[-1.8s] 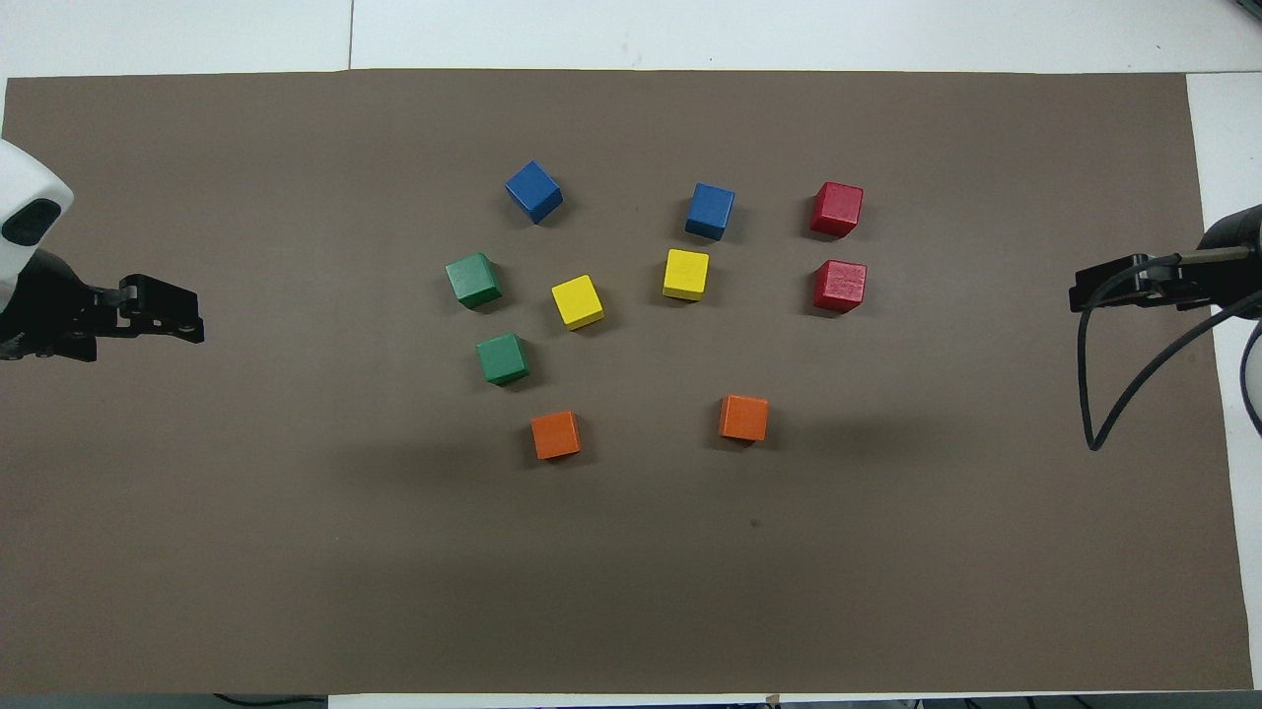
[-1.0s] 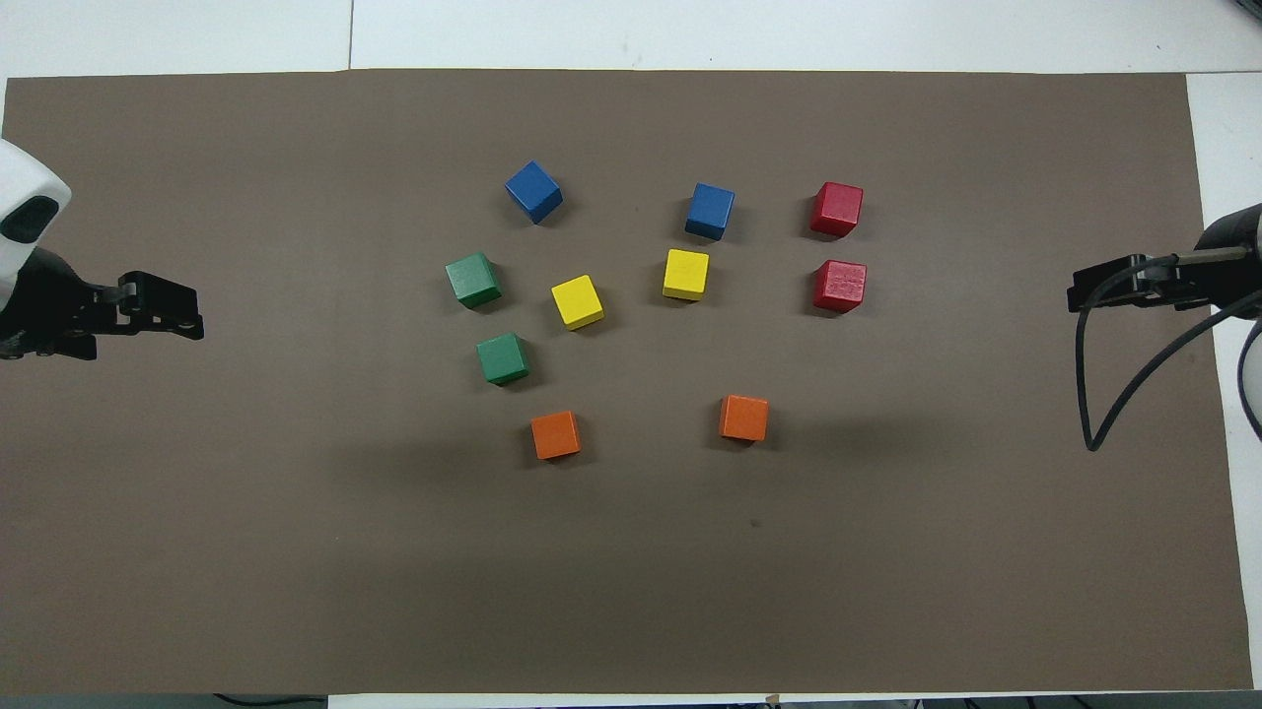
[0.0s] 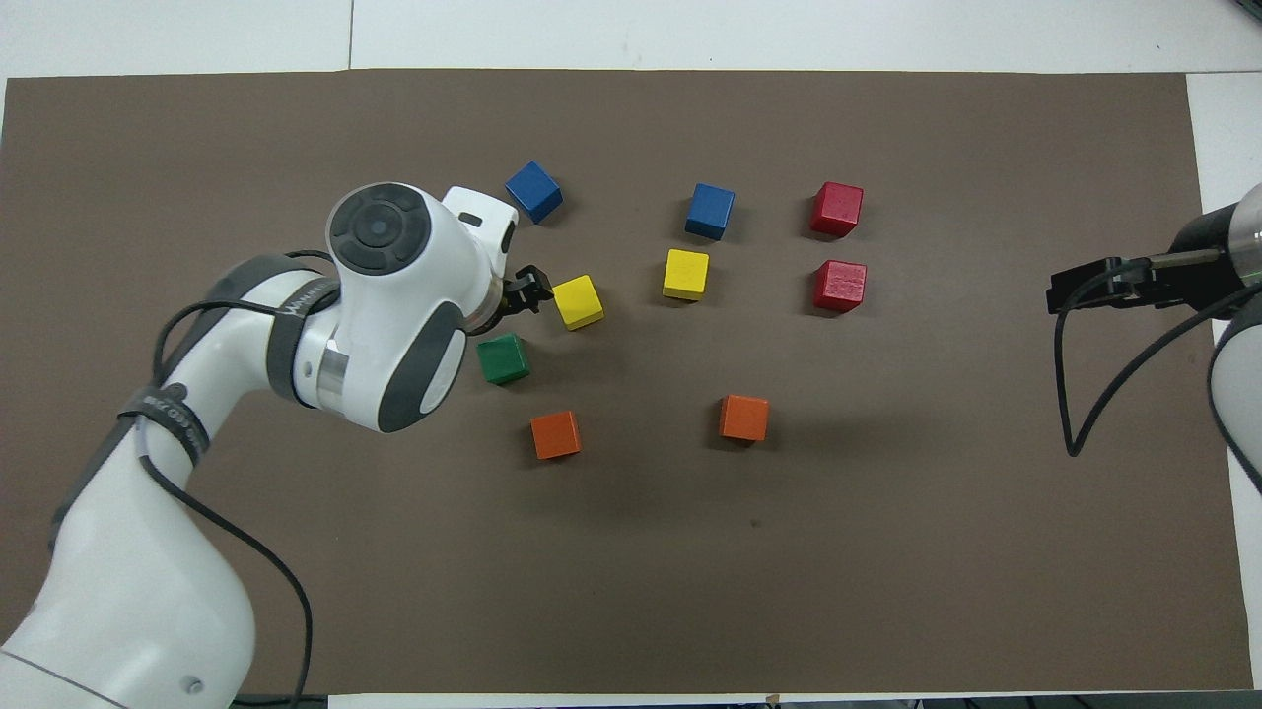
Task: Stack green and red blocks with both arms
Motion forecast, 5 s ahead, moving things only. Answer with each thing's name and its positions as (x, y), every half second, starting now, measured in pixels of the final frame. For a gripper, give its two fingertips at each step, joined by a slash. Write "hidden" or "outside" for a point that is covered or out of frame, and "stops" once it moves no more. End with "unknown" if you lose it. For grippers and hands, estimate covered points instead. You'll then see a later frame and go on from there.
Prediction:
green block: (503, 360) (499, 365) (492, 370) (473, 367) (471, 372) (408, 359) (262, 335) (208, 327) (226, 331) stops
red block: (840, 286) (840, 286) (840, 286) (838, 286) (838, 286) (835, 286) (839, 288) (914, 299) (1001, 312) stops
robot's left gripper: (520, 298)/(453, 327) (535, 314)/(471, 341) (534, 314)/(469, 342) (511, 319)/(445, 342) (504, 341)/(438, 362) (463, 350)/(423, 363) (242, 313)/(196, 319) (234, 309)/(192, 310) (250, 316)/(209, 316) (255, 314)/(209, 315) (361, 236)/(287, 260)
robot's right gripper: (1159, 296)/(1058, 300) (996, 275)/(907, 269) (898, 279)/(827, 260) (889, 287)/(821, 267) (882, 287)/(816, 268) (865, 294)/(803, 275) (850, 297)/(813, 285) (966, 294)/(925, 291) (1016, 322)/(976, 322) (1021, 320)/(977, 321) (1050, 283)/(975, 286)

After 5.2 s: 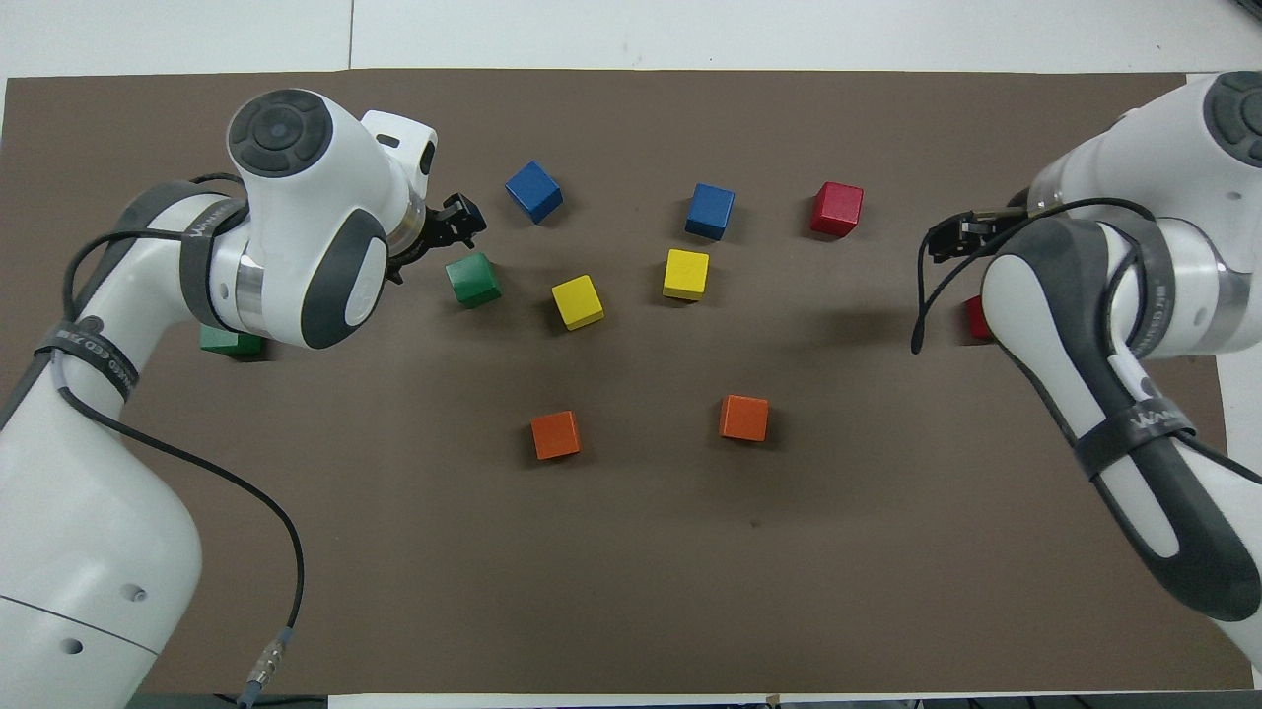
green block: (473, 280) (473, 283) (468, 289) (293, 297) (199, 327) stops
red block: (836, 209) (836, 209) hidden hidden hidden hidden (1023, 307) stops
robot's left gripper: (456, 237)/(390, 270) (487, 253)/(426, 286) (490, 273)/(454, 294) (326, 290)/(280, 302) (223, 327)/(179, 327) (221, 330)/(177, 332) (221, 331)/(178, 332) (224, 331)/(182, 332) (235, 329)/(163, 332) (161, 337)/(71, 342) (109, 374)/(5, 380)
robot's right gripper: (1024, 258)/(945, 256) (911, 223)/(839, 206) (883, 208)/(816, 190) (876, 200)/(811, 183) (853, 211)/(817, 201) (862, 220)/(824, 212) (1014, 272)/(970, 273) (1037, 294)/(994, 294) (1027, 295)/(986, 295) (1039, 295)/(985, 294) (1097, 276)/(1015, 276)

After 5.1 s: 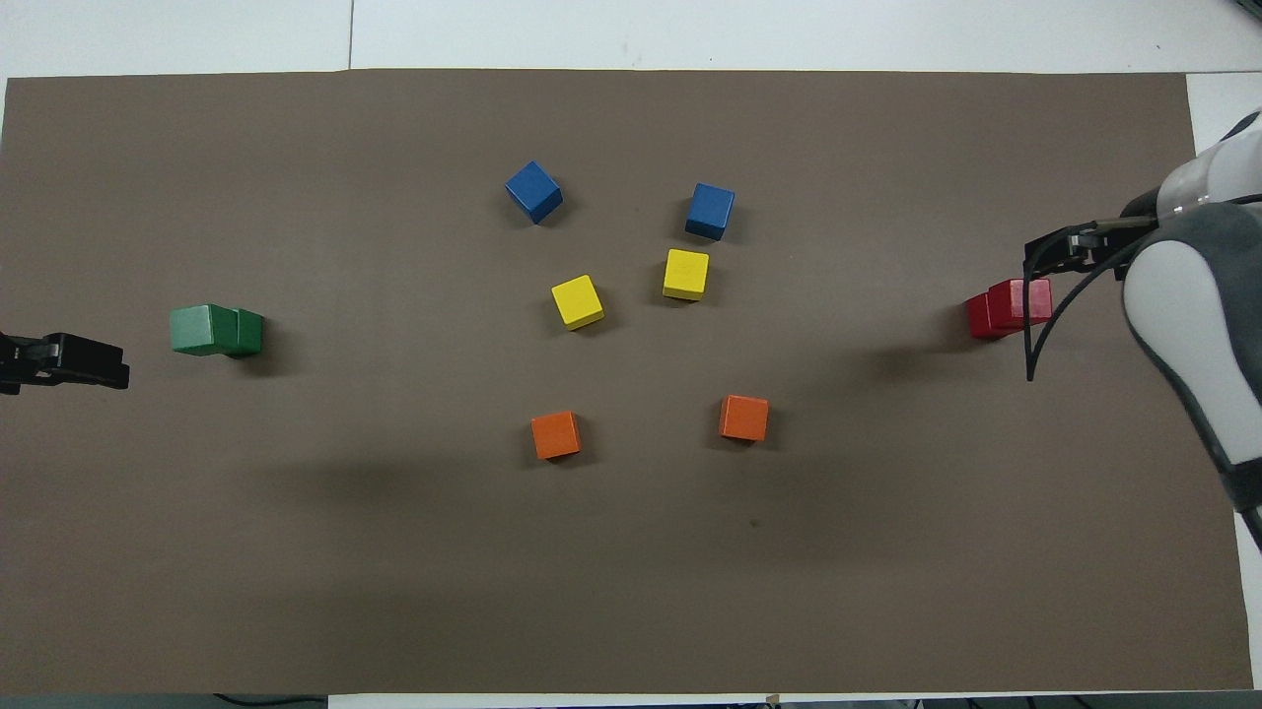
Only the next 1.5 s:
robot's left gripper: (112, 375)/(9, 381) (126, 366)/(24, 371) (147, 337)/(47, 338) (146, 339)/(45, 340)
robot's right gripper: (1113, 271)/(1028, 272) (1190, 307)/(1085, 314) (1190, 323)/(1083, 333) (1206, 315)/(1095, 326)

